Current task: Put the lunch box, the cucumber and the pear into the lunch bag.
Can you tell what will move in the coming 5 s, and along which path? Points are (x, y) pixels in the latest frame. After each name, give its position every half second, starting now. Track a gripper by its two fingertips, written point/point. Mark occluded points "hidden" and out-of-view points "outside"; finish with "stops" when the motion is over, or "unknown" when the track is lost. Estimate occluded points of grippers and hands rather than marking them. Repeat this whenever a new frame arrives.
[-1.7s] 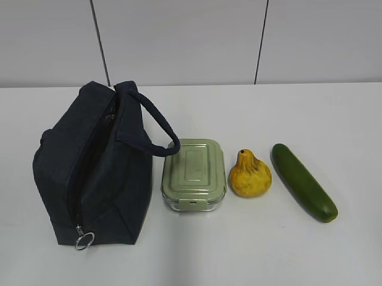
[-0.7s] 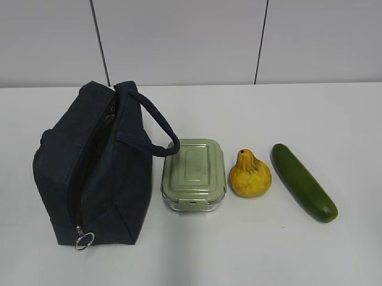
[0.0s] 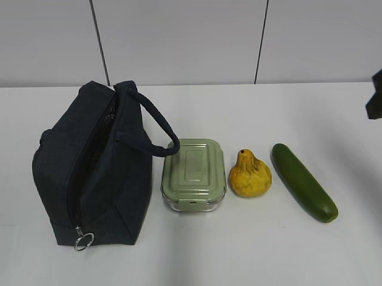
green cucumber: (304, 183) (304, 183) (304, 183) (304, 183) (304, 183) (304, 183) (304, 183) (284, 149) (191, 66) (90, 54) (94, 91)
robot's left gripper: outside outside (17, 141)/(35, 142) (42, 163)/(58, 164) (57, 163)/(57, 163) stops
robot's right gripper: (378, 113)/outside (317, 120)/(344, 119) (304, 108)/(328, 109) (302, 101)/(327, 101) (285, 112)/(307, 111) (279, 152)/(300, 150) (274, 163)/(294, 158) (273, 159)/(290, 156) (174, 24)/(189, 35) outside/(63, 0) (70, 78)/(87, 71)

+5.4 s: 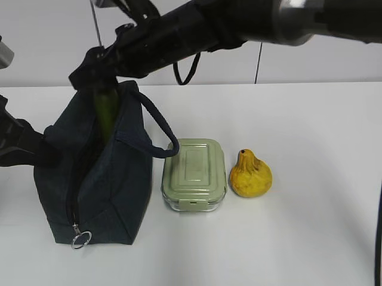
green cucumber: (106, 122) (106, 137) (106, 138) (106, 138) (106, 138) (106, 138) hidden hidden hidden hidden hidden
yellow pear: (250, 175) (250, 175) (250, 175) (238, 161) (211, 129) (182, 98) (102, 99) (101, 119) hidden hidden hidden
robot's right gripper: (79, 81)/(104, 70) (205, 96)/(227, 90) (237, 116)/(258, 108) (237, 161)/(258, 152) (244, 163)/(252, 159) (187, 72)/(195, 72) (100, 65)/(109, 63) (116, 119)/(124, 115) (125, 81)/(149, 71) (216, 125)/(237, 128) (216, 139)/(231, 153)

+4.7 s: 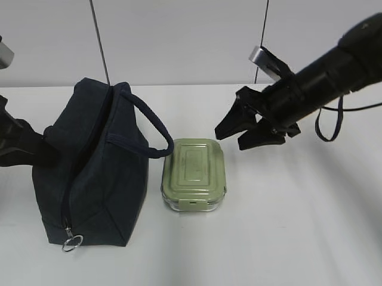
dark blue lunch bag: (95, 166) (95, 166) (95, 166) (95, 166) (95, 166) (95, 166) (95, 166) (95, 170) (99, 176) (105, 180) (105, 179)
green-lidded lunch box: (194, 175) (194, 175) (194, 175) (194, 175) (199, 166) (194, 99) (120, 55) (86, 82) (115, 115) (145, 132) (152, 138)
robot's right gripper: (221, 135)/(239, 144) (212, 149)/(227, 164) (210, 160)/(224, 175) (202, 163)/(218, 176) (205, 165)/(215, 174) (222, 96)/(231, 106) (125, 20)/(141, 33) (95, 77)/(113, 84) (131, 113)/(149, 113) (155, 117)/(172, 114) (162, 125)/(179, 121)

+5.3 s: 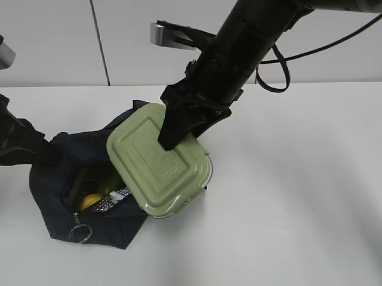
dark blue lunch bag: (106, 176) (106, 175) (101, 169) (90, 162) (87, 165) (86, 169) (86, 168) (99, 157) (134, 153) (173, 153) (175, 154)
green-lidded lunch box: (159, 160) (136, 190) (125, 176) (107, 139) (98, 151) (96, 155) (93, 159) (103, 152) (136, 149) (175, 149) (178, 149)
yellow pear: (94, 205) (92, 204) (82, 195) (83, 200) (84, 203) hidden hidden hidden hidden hidden hidden
robot's left gripper: (57, 160)/(57, 160) (57, 159)/(57, 159) (57, 159)/(57, 159) (57, 161)/(57, 161) (57, 163)/(57, 163) (57, 163)/(57, 163) (57, 162)/(57, 162) (62, 151)/(62, 151) (110, 125)/(110, 125) (137, 131)/(138, 131) (118, 95)/(138, 97)
robot's right gripper: (167, 142)/(183, 137) (143, 168)/(160, 162) (130, 157)/(150, 154) (109, 109)/(130, 111) (90, 140)/(113, 140) (96, 92)/(126, 87) (99, 118)/(126, 113) (137, 109)/(138, 109) (189, 112)/(190, 112) (211, 128)/(212, 127) (197, 100)/(226, 90)

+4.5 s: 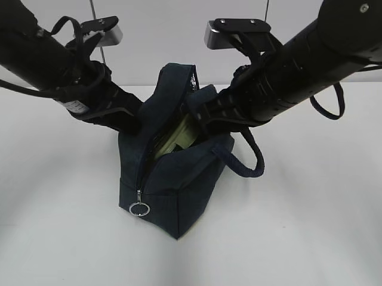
robot's left gripper: (137, 131)/(138, 131) (117, 94)/(136, 96) (83, 98)/(105, 107) (47, 123)/(71, 133) (46, 125)/(70, 136) (47, 126)/(70, 137) (48, 130)/(71, 140) stops
robot's right gripper: (210, 127)/(212, 126) (197, 97)/(226, 87) (217, 116)/(247, 98) (172, 220)/(204, 185) (143, 259)/(171, 228) (123, 252)/(148, 229) (113, 237)/(138, 216) (126, 232)/(144, 218) (129, 225)/(140, 216) (136, 227)/(136, 227) (131, 188)/(131, 188)

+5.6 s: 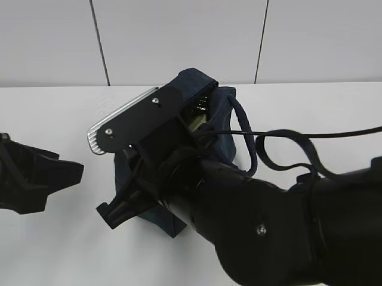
dark blue lunch bag: (176, 153) (176, 153) (176, 153) (176, 153) (177, 154) (177, 154) (178, 155) (180, 156) (181, 158) (181, 162) (180, 159)
robot's left gripper: (64, 166)/(80, 173) (84, 170)/(94, 173) (101, 168)/(107, 180) (112, 165)/(120, 175) (140, 176)/(141, 177) (141, 174)/(141, 175) (142, 172)/(142, 172) (140, 180)/(140, 180) (139, 184)/(139, 185) (138, 184)/(138, 184) (130, 168)/(140, 182)
robot's right gripper: (132, 156)/(132, 156) (135, 152)/(135, 152) (133, 155)/(133, 155) (133, 156)/(133, 156) (130, 151)/(130, 151) (147, 93)/(147, 93) (188, 68)/(188, 68) (219, 52)/(219, 52) (231, 66)/(231, 66) (232, 93)/(232, 93) (220, 66)/(243, 69)

